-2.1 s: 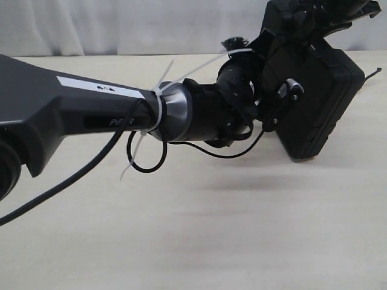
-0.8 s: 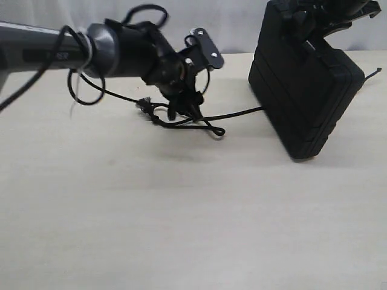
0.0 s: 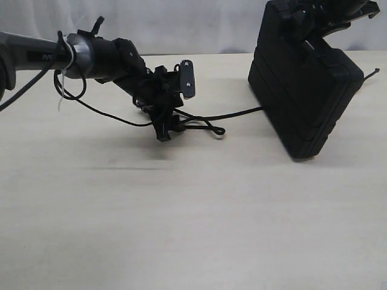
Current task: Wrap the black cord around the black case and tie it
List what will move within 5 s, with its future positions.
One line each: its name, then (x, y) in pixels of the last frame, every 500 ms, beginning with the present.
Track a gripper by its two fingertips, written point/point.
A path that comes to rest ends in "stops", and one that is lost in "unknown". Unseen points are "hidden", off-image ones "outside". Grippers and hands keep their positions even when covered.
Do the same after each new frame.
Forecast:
black cord: (212, 118) (212, 120) (214, 126) (216, 131) (219, 131) (226, 130) (238, 114) (245, 96) (235, 78) (244, 76) (256, 71)
robot's left gripper: (181, 107)/(182, 131) (182, 129)/(182, 130) (194, 139)/(194, 143) (180, 149)/(167, 168) (201, 162)/(201, 163) (213, 148)/(206, 169) (199, 158)/(198, 163) (212, 81)/(212, 86) (197, 55)/(200, 59) (216, 62)/(218, 66) (236, 60)/(237, 65)

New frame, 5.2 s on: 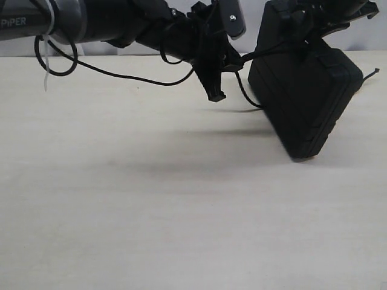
black cord: (261, 69) (278, 69) (289, 69) (293, 69) stops
robot's left gripper: (240, 61)/(242, 67) (268, 61)/(268, 67) (269, 59)/(270, 66) (287, 52)/(287, 59) (296, 53)/(297, 60) (287, 25)/(300, 57) (267, 36)/(281, 69) (267, 63)/(268, 65) (285, 50)/(285, 50) (288, 79)/(288, 79) (270, 37)/(276, 56)
robot's right gripper: (296, 40)/(307, 40) (294, 40)/(305, 41) (292, 39)/(303, 40) (292, 39)/(303, 40) (289, 41)/(300, 42) stops

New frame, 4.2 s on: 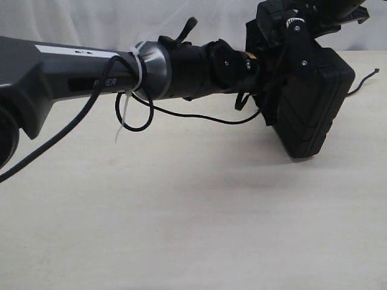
robot's left gripper: (289, 71)/(289, 71) (265, 52)/(270, 64) (281, 47)/(283, 68) (298, 49)/(298, 50) (280, 33)/(280, 34) (296, 28)/(296, 28) (306, 42)/(306, 42) (307, 54)/(307, 54) (298, 47)/(305, 58) (259, 39)/(269, 59) (275, 50)/(276, 53)

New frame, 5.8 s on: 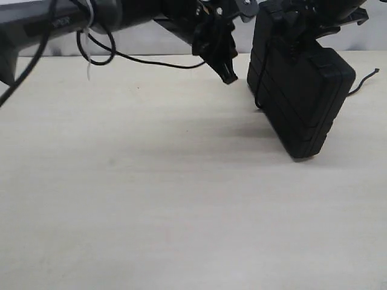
black case: (299, 80) (267, 88) (260, 116) (260, 115) (257, 123) (257, 123) (257, 123) (257, 123) (255, 123) (252, 123) (249, 123)
black cord: (287, 65) (289, 88) (278, 97) (277, 98) (275, 104) (275, 104) (275, 104) (275, 104) (273, 105) (270, 107) (267, 109)
robot's left gripper: (234, 55)/(234, 55) (196, 31)/(196, 31) (194, 39)/(194, 39) (192, 53)/(192, 53) (198, 57)/(198, 57) (200, 71)/(200, 71) (202, 75)/(202, 75) (205, 82)/(205, 82) (216, 83)/(216, 83) (221, 116)/(221, 116) (208, 117)/(208, 117)
robot's right gripper: (287, 41)/(297, 43) (233, 65)/(242, 67) (206, 115)/(214, 115) (199, 108)/(222, 106) (227, 87)/(249, 83) (294, 102)/(316, 98) (271, 96)/(285, 81) (278, 106)/(284, 99) (293, 98)/(295, 97) (305, 84)/(307, 83) (321, 135)/(323, 135)

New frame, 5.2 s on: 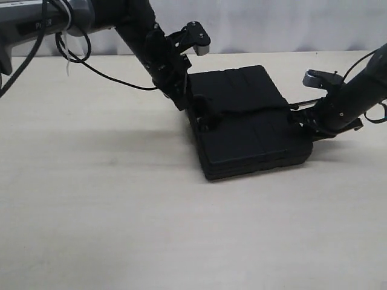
black cord: (266, 109) (268, 109) (269, 109) (269, 109) (269, 110) (270, 109) (270, 106) (268, 102) (262, 100) (255, 100) (253, 97)
robot's left gripper: (193, 106)/(193, 106) (221, 105)/(221, 105) (226, 82)/(231, 95) (226, 80)/(231, 94) (224, 103)/(226, 117) (249, 100)/(247, 116) (246, 104)/(246, 107) (244, 91)/(245, 92) (243, 95)/(243, 95) (205, 68)/(206, 68) (210, 72)/(210, 73)
robot's right gripper: (297, 142)/(299, 142) (336, 105)/(342, 106) (370, 84)/outside (349, 84)/(361, 92) (309, 86)/(310, 86) (308, 98)/(310, 99) (316, 91)/(318, 91) (317, 84)/(319, 85) (309, 83)/(311, 83) (298, 85)/(300, 84) (268, 84)/(270, 83)

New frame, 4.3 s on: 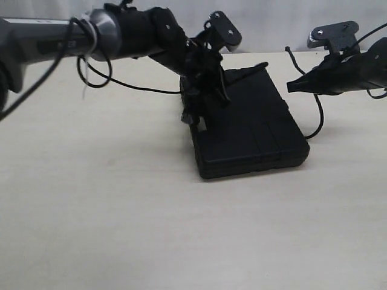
black cord: (257, 101) (252, 97) (257, 99) (259, 102) (257, 104) (253, 106) (249, 107) (246, 105) (247, 100) (244, 97) (248, 100)
robot's left gripper: (226, 85)/(227, 85) (204, 68)/(205, 69) (219, 78)/(220, 79) (221, 86)/(222, 87) (222, 89)/(223, 90) (223, 94)/(223, 94) (223, 92)/(223, 93) (222, 91)/(223, 92) (222, 77)/(222, 78) (211, 73)/(211, 73) (211, 80)/(212, 81)
robot's right gripper: (308, 83)/(310, 83) (279, 83)/(280, 82) (289, 76)/(292, 76) (330, 111)/(347, 118) (326, 110)/(329, 111) (305, 108)/(307, 108) (303, 113)/(306, 113) (294, 107)/(296, 107) (304, 103)/(306, 102) (279, 95)/(281, 94) (298, 100)/(317, 101)

